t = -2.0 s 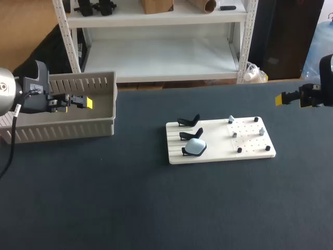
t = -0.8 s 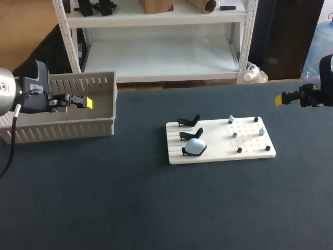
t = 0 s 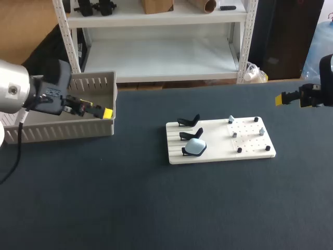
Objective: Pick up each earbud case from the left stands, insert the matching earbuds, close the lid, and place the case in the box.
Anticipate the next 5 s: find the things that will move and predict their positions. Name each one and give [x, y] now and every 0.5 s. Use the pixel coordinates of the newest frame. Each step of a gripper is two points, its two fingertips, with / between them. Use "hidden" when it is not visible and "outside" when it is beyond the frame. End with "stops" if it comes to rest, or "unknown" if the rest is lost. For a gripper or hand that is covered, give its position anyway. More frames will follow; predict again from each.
robot's left gripper: [92, 107]/[111, 115] [108, 115]/[121, 133] [119, 118]/[129, 139] [138, 115]/[145, 137] [155, 120]/[160, 145] [163, 129]/[168, 153] [172, 134]/[176, 159] [182, 138]/[186, 161] [187, 142]/[190, 163] [187, 139]/[192, 163] [188, 138]/[192, 162]

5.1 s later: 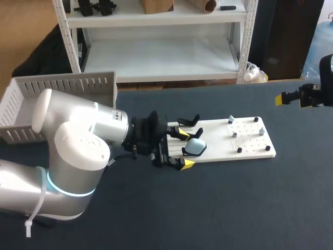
robot's left gripper: [187, 138]/[192, 162] [188, 138]/[192, 162] [186, 139]/[191, 163] [188, 140]/[192, 166] [185, 135]/[188, 160] [188, 136]/[190, 158] [189, 139]/[190, 154] [191, 140]/[192, 152] [192, 140]/[193, 150] [193, 142]/[194, 149] [195, 142]/[195, 149]

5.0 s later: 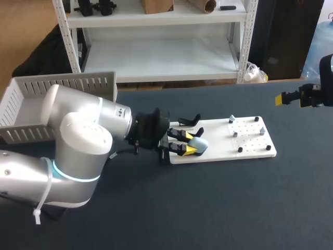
light blue earbud case: [198, 145] [206, 147] [209, 147] [208, 147] [208, 147] [209, 146] [208, 144] stops
robot's left gripper: [195, 142]/[195, 149] [203, 144]/[203, 152] [207, 144]/[207, 151] [206, 144]/[206, 152] [206, 144]/[206, 152] [206, 144]/[206, 151] [207, 141]/[207, 149] stops
robot's right gripper: [278, 102]/[301, 104] [278, 102]/[301, 104] [278, 102]/[301, 104] [278, 102]/[301, 104] [278, 102]/[301, 104] [278, 102]/[301, 105] [278, 109]/[300, 110] [273, 124]/[293, 120] [272, 135]/[290, 126] [274, 138]/[292, 128] [274, 139]/[292, 129]

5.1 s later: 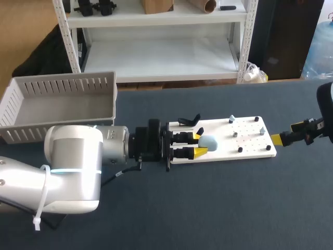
robot's right gripper: [273, 141]/[292, 130] [258, 150]/[274, 133] [249, 162]/[263, 141] [240, 178]/[252, 153] [235, 185]/[246, 158] [221, 174]/[235, 153] [212, 165]/[228, 147] [210, 161]/[227, 144] [212, 158]/[229, 143] [212, 157]/[229, 142] [212, 154]/[230, 140]

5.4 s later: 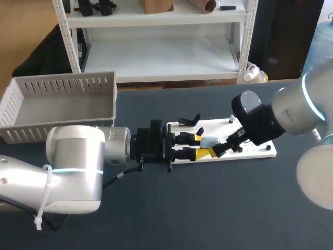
robot's right gripper: [212, 153]/[231, 140] [212, 151]/[231, 138] [212, 149]/[232, 136] [211, 145]/[231, 132] [211, 130]/[232, 116] [236, 114]/[259, 103] [238, 110]/[263, 98] [246, 115]/[272, 103] [255, 127]/[283, 116] [256, 133]/[280, 123] [259, 132]/[275, 125]

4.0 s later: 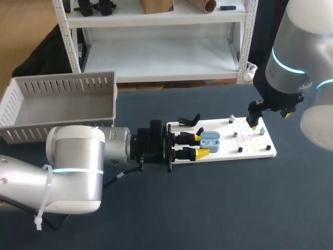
robot's right gripper: [255, 127]/[283, 116] [256, 133]/[280, 123] [259, 132]/[275, 125] [258, 132]/[271, 126] [258, 134]/[271, 127] [259, 134]/[271, 128] [259, 134]/[269, 128] [260, 132]/[268, 128] [260, 132]/[267, 128] [262, 132]/[266, 129] [258, 129]/[263, 126]

